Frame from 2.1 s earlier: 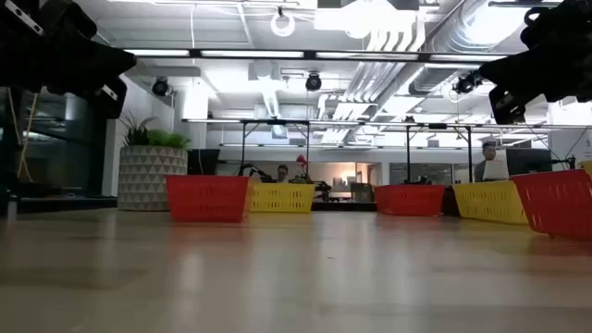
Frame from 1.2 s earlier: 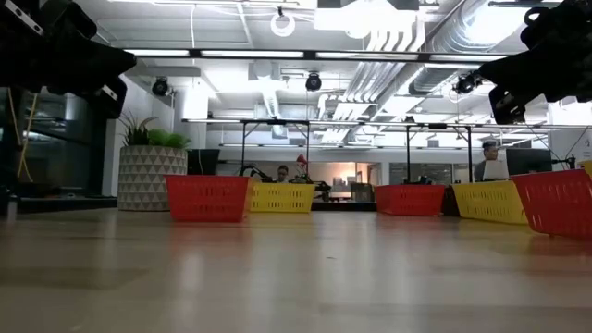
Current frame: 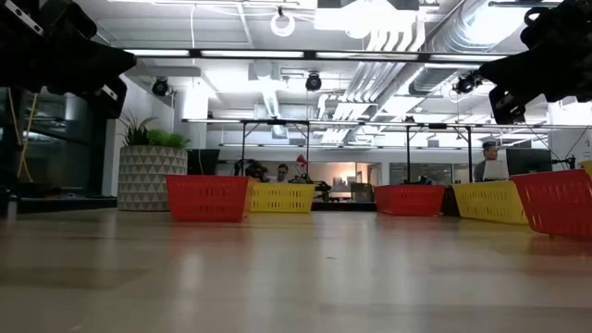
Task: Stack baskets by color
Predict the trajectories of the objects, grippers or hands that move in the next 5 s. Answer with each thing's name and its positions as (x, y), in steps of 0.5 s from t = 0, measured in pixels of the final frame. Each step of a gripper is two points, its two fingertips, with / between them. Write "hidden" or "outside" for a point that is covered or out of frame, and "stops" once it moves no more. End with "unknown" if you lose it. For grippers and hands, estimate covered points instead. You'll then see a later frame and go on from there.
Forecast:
robot's left gripper: (133, 60)/(133, 60) (133, 60)/(133, 60) (133, 60)/(133, 60) (133, 60)/(133, 60) (133, 60)/(133, 60) (135, 26)/(135, 26) outside outside outside stops
robot's right gripper: (482, 76)/(482, 76) (482, 75)/(482, 76) (476, 75)/(476, 75) (476, 1)/(476, 1) outside (417, 22)/(417, 22) (422, 33)/(422, 33) (419, 25)/(420, 30) (458, 122)/(476, 125) (460, 183)/(478, 176) (465, 196)/(476, 191)

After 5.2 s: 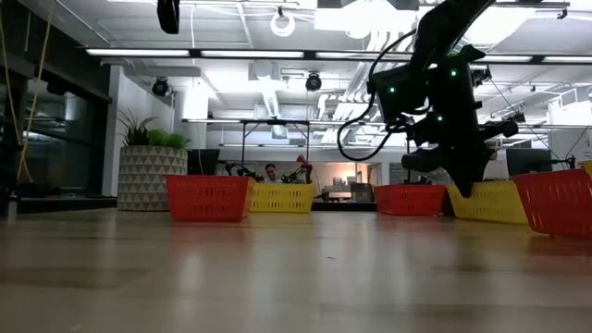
yellow plastic basket: (490, 202) (401, 109) (319, 100) (284, 148) (285, 173) (294, 181) (300, 189) (302, 195) stops
yellow plastic basket: (280, 198) (280, 198) (280, 198) (280, 198) (285, 198) (292, 199) (298, 199) stops
robot's right gripper: (471, 195)/(472, 194) (409, 103)/(409, 103) (298, 82)/(298, 82) (268, 155)/(268, 155) (279, 172)/(279, 172) (289, 179)/(289, 179) (293, 181)/(293, 177) (314, 140)/(315, 140) (387, 105)/(390, 118) outside/(390, 25) outside

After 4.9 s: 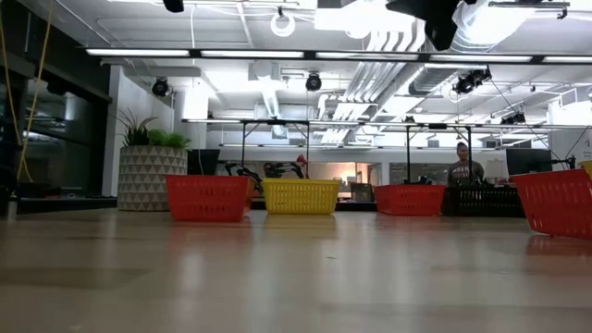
yellow plastic basket: (302, 195) (302, 195) (302, 195) (302, 195) (302, 195) (302, 195) (302, 195) (302, 195) (305, 195) (310, 195) (314, 195)
yellow plastic basket: (301, 199) (301, 199) (301, 199) (301, 199) (301, 199) (301, 199) (301, 199) (301, 199) (304, 199) (310, 199) (314, 199)
yellow plastic basket: (588, 190) (588, 190) (588, 190) (588, 190) (588, 182) (491, 69) (382, 54) (315, 121) (308, 165) (314, 172) (315, 179)
robot's right gripper: outside/(388, 6) outside outside outside outside outside (358, 40)/(358, 40) (314, 134)/(314, 134) (313, 170)/(313, 170) (321, 172)/(321, 172) (323, 174)/(321, 170)

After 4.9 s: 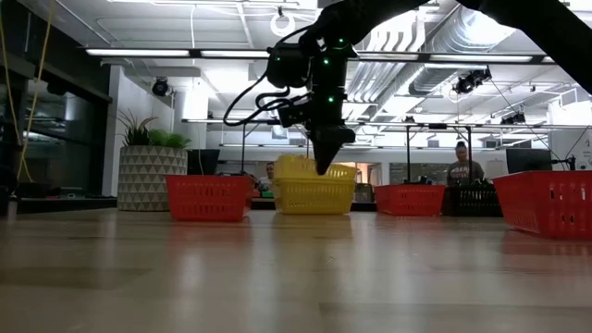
yellow plastic basket: (315, 176) (314, 191) stops
red plastic basket: (553, 203) (553, 203) (553, 203) (553, 203) (553, 203) (546, 196) (537, 186) (527, 177) (413, 85) (405, 155) (409, 171)
robot's right gripper: (323, 173)/(322, 171) (344, 142)/(341, 141) (395, 110)/(399, 119) outside/(388, 13) (415, 8)/(411, 34) (568, 126)/(560, 140) (590, 190)/(587, 195) (580, 186)/(580, 186) (437, 89)/(437, 89) (427, 151)/(427, 151) (430, 166)/(430, 166)

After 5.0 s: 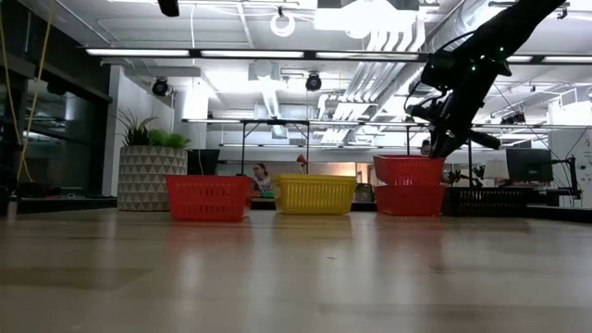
red plastic basket: (409, 171) (408, 185) (407, 196) stops
red plastic basket: (209, 198) (209, 198) (209, 198) (209, 198) (209, 198) (209, 198) (209, 198) (209, 198) (220, 175) (261, 130) (350, 70)
robot's left gripper: outside outside outside outside outside (228, 18)/(229, 15) (172, 149)/(192, 142) (167, 199)/(192, 195) (188, 196)/(191, 195) (228, 119)/(228, 119) (327, 85)/(327, 85)
robot's right gripper: (430, 166)/(430, 166) (428, 175)/(430, 176) (417, 149)/(432, 156) (401, 58)/(405, 77) outside/(402, 21) outside/(402, 21) outside/(402, 23) (406, 4)/(402, 27) (406, 5)/(403, 28) outside/(392, 24) outside

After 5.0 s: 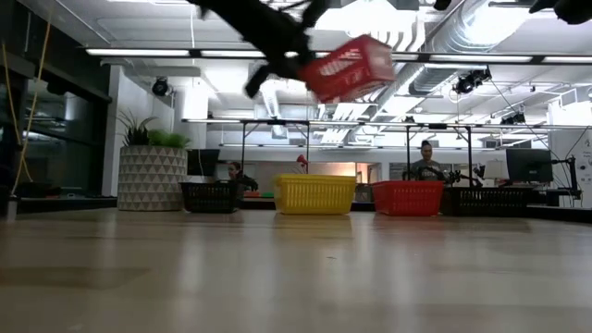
red plastic basket: (350, 70) (421, 105) (410, 139) (410, 142) (411, 161) (408, 178) stops
robot's left gripper: (327, 85)/(327, 85) (392, 126)/(392, 126) (375, 145)/(375, 145) (379, 144)/(379, 144) (378, 158)/(389, 148) (375, 107)/(388, 93) outside outside outside outside outside
robot's right gripper: outside outside outside outside outside outside outside outside outside outside (398, 50)/(398, 51)

